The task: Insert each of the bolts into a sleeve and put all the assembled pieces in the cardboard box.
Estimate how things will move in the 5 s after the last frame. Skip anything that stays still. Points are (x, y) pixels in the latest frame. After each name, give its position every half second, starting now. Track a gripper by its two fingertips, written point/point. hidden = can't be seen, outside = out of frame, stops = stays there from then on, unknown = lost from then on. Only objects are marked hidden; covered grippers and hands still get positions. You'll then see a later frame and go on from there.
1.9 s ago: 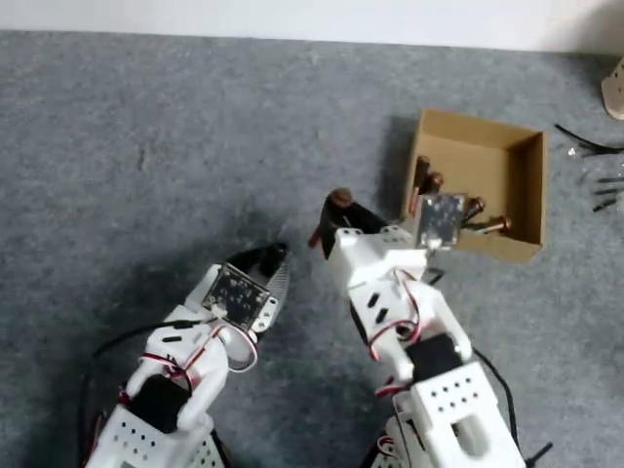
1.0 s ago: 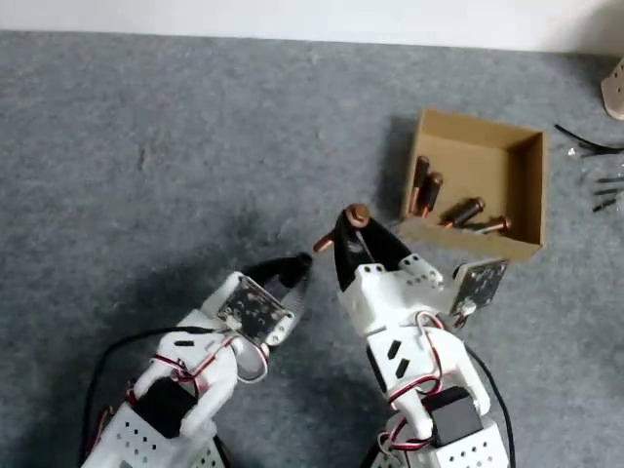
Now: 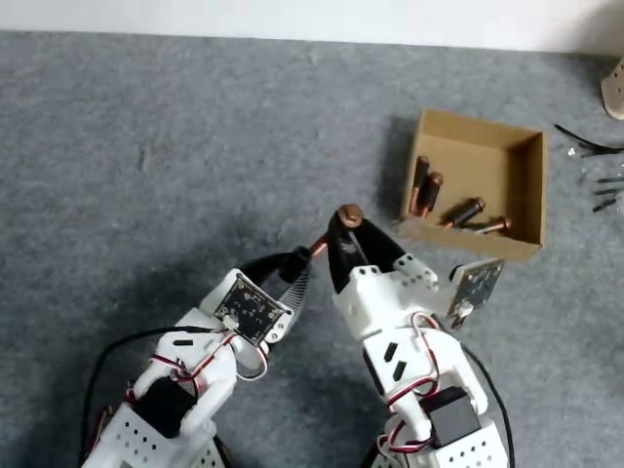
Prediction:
copper bolt: (332, 234) (331, 235) (329, 235) (327, 236) (327, 237) (327, 239) (328, 240) (327, 240) (324, 241) (320, 243) (296, 256)
black sleeve: (295, 264) (295, 265) (295, 265) (294, 265) (297, 266) (300, 267) (302, 268) (302, 266) (305, 261) (300, 263) (277, 271)
left gripper: (292, 254)/(309, 267) (292, 254)/(309, 267) (292, 254)/(309, 266) (292, 254)/(309, 266) (294, 255)/(312, 267) (297, 256)/(314, 269) (299, 257)/(317, 270) (300, 253)/(317, 267) (303, 249)/(320, 266) (300, 248)/(315, 263) (288, 242)/(298, 250)

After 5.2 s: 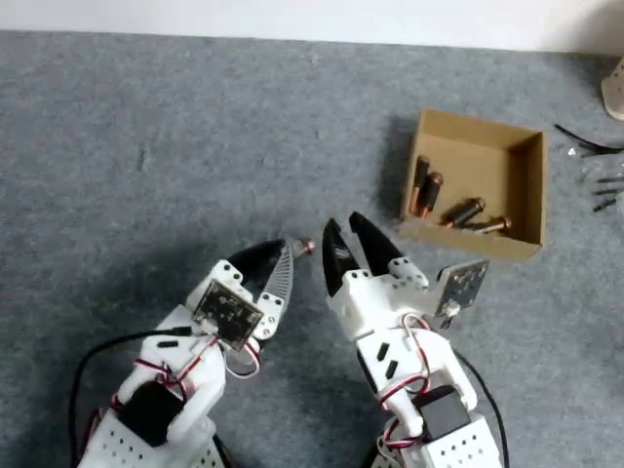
copper bolt: (287, 261) (287, 261) (287, 261) (287, 261) hidden hidden hidden hidden hidden (295, 246) (305, 210)
left gripper: (284, 240)/(291, 245) (207, 218)/(213, 220) (177, 206)/(183, 207) (171, 204)/(178, 206) (161, 200)/(168, 201) stops
right gripper: (331, 218)/(354, 213) (331, 219)/(354, 213) (295, 244)/(319, 233) (276, 250)/(300, 241) (276, 264)/(301, 248) (276, 270)/(297, 254) (278, 267)/(294, 255) (284, 260)/(297, 253) (295, 248)/(308, 244) (300, 232)/(314, 231) (304, 194)/(318, 194)

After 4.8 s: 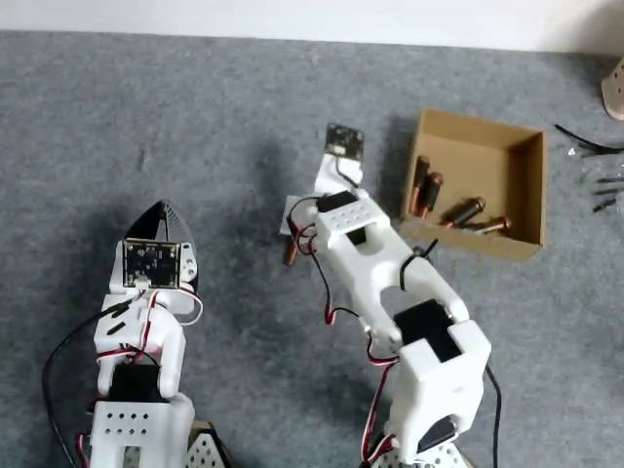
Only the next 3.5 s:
copper bolt: (298, 234) (315, 174) hidden hidden hidden (452, 180) stops
left gripper: (162, 200)/(169, 201) (163, 200)/(170, 201) (165, 200)/(172, 202) (167, 201)/(173, 202) (168, 200)/(175, 202) (171, 200)/(177, 202) (172, 200)/(179, 202) (177, 252)/(184, 254)
right gripper: (299, 218)/(313, 218) (311, 158)/(326, 157) (364, 159)/(385, 162) (417, 161)/(445, 167) (439, 167)/(476, 175) (423, 194)/(467, 204) (424, 200)/(479, 215) (402, 260)/(449, 282)

